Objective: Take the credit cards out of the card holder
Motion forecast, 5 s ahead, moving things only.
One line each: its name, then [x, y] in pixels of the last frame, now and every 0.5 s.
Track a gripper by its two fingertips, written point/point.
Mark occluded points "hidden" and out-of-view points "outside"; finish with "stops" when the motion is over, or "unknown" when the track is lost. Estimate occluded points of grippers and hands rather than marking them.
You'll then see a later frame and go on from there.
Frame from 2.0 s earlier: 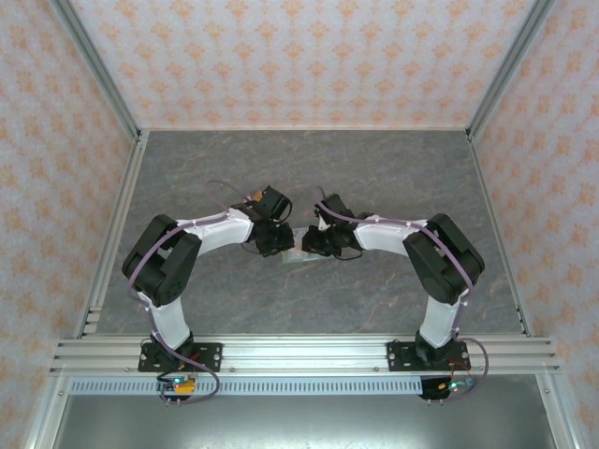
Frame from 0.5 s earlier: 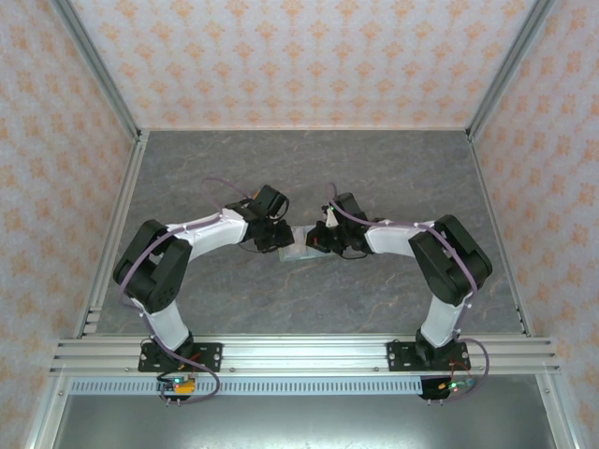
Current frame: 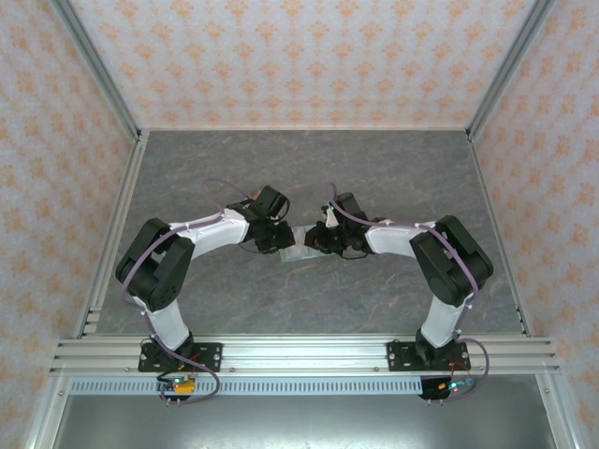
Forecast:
white patterned card: [298, 242] [298, 241] [299, 241] [299, 240] [300, 239] [302, 238] [303, 238] [303, 238] [305, 236] [314, 223] [260, 210]
robot's left gripper: [286, 246]/[291, 244] [285, 249]/[289, 248] [286, 249]/[288, 248] [288, 249]/[291, 248] [287, 249]/[291, 247] [286, 249]/[290, 247] [293, 241]/[295, 240] [293, 245]/[294, 244] [291, 245]/[297, 243] [248, 219]/[272, 209] [190, 238]/[220, 219]
robot's right gripper: [305, 243]/[307, 244] [304, 246]/[308, 248] [303, 246]/[307, 248] [305, 246]/[307, 248] [308, 246]/[308, 246] [314, 243]/[315, 243] [315, 243]/[315, 243] [309, 243]/[313, 245] [313, 242]/[313, 242] [324, 226]/[324, 227] [268, 213]/[268, 213]

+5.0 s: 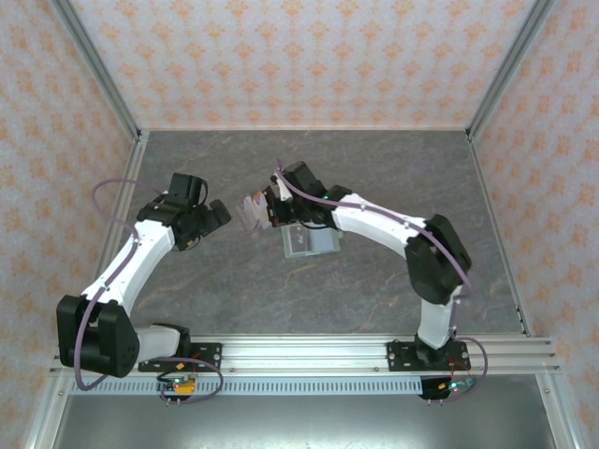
robot's left gripper: [192, 236]/[222, 218] [189, 244]/[218, 225] [191, 249]/[220, 230] [195, 250]/[224, 230] [205, 245]/[232, 226] [218, 246]/[247, 229] [243, 246]/[266, 234] [280, 245]/[291, 240] [292, 245]/[299, 242] [294, 246]/[300, 243] [299, 244]/[300, 244]
robot's right gripper: [271, 214]/[271, 213] [258, 208]/[258, 208] [257, 212]/[260, 211] [261, 214]/[276, 211] [298, 232]/[319, 229] [304, 243]/[323, 241] [312, 241]/[325, 241] stops

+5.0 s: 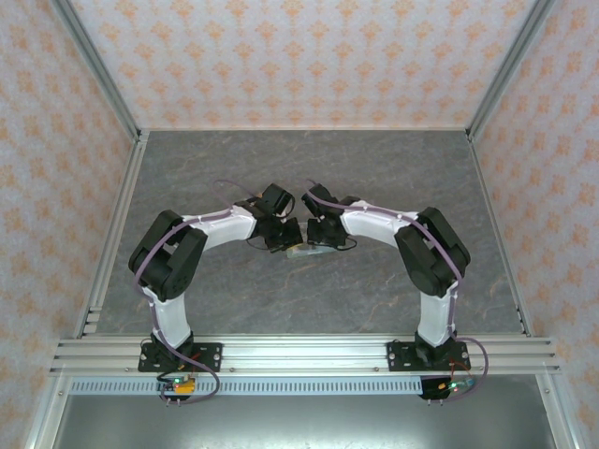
black card: [304, 238] [302, 238] [311, 239] stops
robot's left gripper: [299, 244]/[300, 244] [296, 243]/[296, 243] [307, 236]/[321, 229] [307, 232]/[318, 226] [299, 238]/[307, 233] [301, 239]/[308, 234] [304, 239]/[309, 236] [306, 240]/[310, 238] [300, 245]/[304, 243] [302, 247]/[306, 245] [306, 248]/[310, 246]
robot's right gripper: [315, 240]/[324, 241] [316, 235]/[328, 237] [330, 226]/[342, 228] [328, 223]/[338, 225] [320, 237]/[329, 239] [320, 240]/[328, 241] [321, 241]/[326, 242] [321, 241]/[326, 242] [321, 242]/[326, 243] stops

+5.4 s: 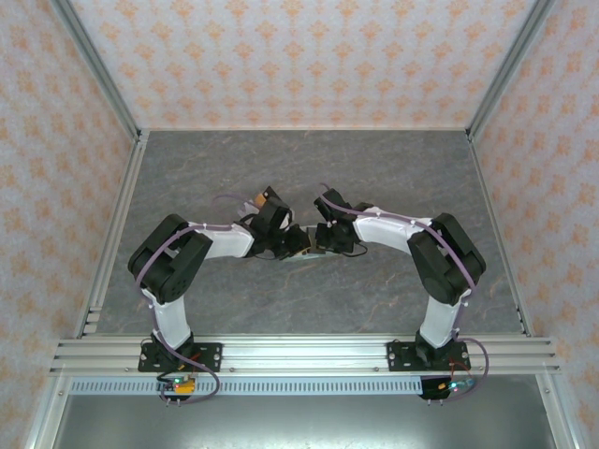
black card: [314, 239] [314, 239] [312, 239] [298, 238] [278, 201] [278, 184] [280, 180] [280, 181] [276, 188] [273, 195] [271, 198]
robot's left gripper: [308, 247]/[310, 246] [309, 245]/[311, 244] [308, 246]/[308, 245] [294, 245]/[294, 245] [274, 207]/[274, 207] [273, 191]/[274, 191] [276, 188]/[276, 188] [271, 198]/[277, 189] [219, 226]/[245, 206] [215, 231]/[243, 211] [218, 232]/[245, 212]
robot's right gripper: [323, 246]/[327, 247] [323, 245]/[326, 246] [323, 245]/[326, 246] [321, 243]/[326, 244] [295, 209]/[311, 216] [289, 180]/[297, 193] [288, 178]/[290, 185] [288, 184]/[288, 184] [282, 180]/[282, 180] [280, 191]/[280, 191] [276, 192]/[281, 191]

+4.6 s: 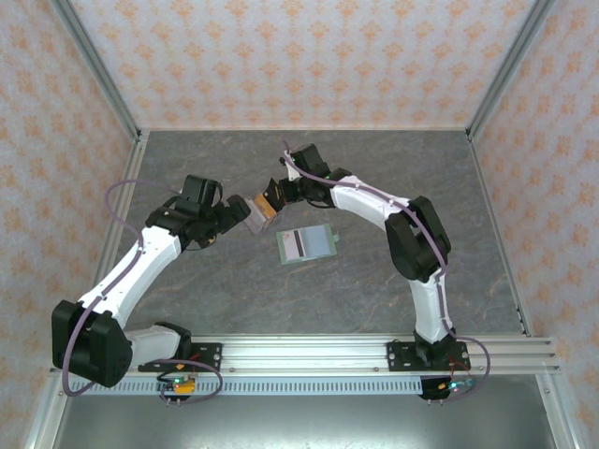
green card holder: [307, 244] [307, 244] [307, 244] [307, 244] [313, 247] [325, 252] stops
white card with black stripe: [294, 245] [294, 245] [294, 245] [294, 245] [300, 248] [312, 253] stops
robot's left gripper: [216, 231]/[243, 211] [218, 232]/[245, 212] [222, 235]/[248, 215] [229, 236]/[255, 217] [236, 241]/[264, 224] [260, 240]/[286, 226] [298, 246]/[308, 242] [304, 251]/[310, 248] stops
robot's right gripper: [280, 192]/[280, 192] [275, 193]/[282, 192] [291, 201]/[304, 202] [298, 231]/[309, 234] [300, 237]/[310, 239] [321, 244]/[328, 247] [324, 245]/[327, 246] [324, 247]/[327, 249] [323, 248]/[326, 250] [322, 245]/[323, 245] [323, 244]/[323, 244]

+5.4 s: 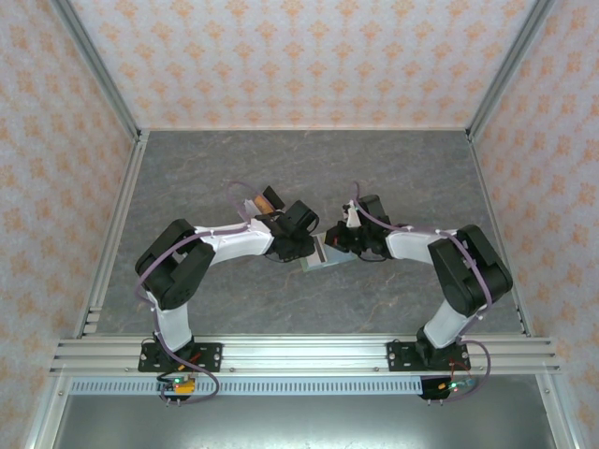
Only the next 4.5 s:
white card with black stripe: [315, 252] [314, 250] [312, 247] [314, 243] [317, 240] [319, 239] [320, 245] [322, 254] stops
robot's left gripper: [302, 251]/[308, 249] [303, 249]/[308, 247] [305, 239]/[309, 237] [298, 240]/[310, 237] [302, 244]/[312, 242] [311, 232]/[322, 231] [310, 246]/[318, 246] [310, 254]/[315, 253] stops
robot's right gripper: [324, 241]/[324, 241] [325, 249]/[328, 250] [318, 252]/[320, 254] [324, 246]/[326, 248] [329, 238]/[332, 240] [336, 236]/[340, 239] [335, 237]/[339, 241] [334, 243]/[337, 246] [331, 258]/[334, 260] [329, 257]/[332, 259]

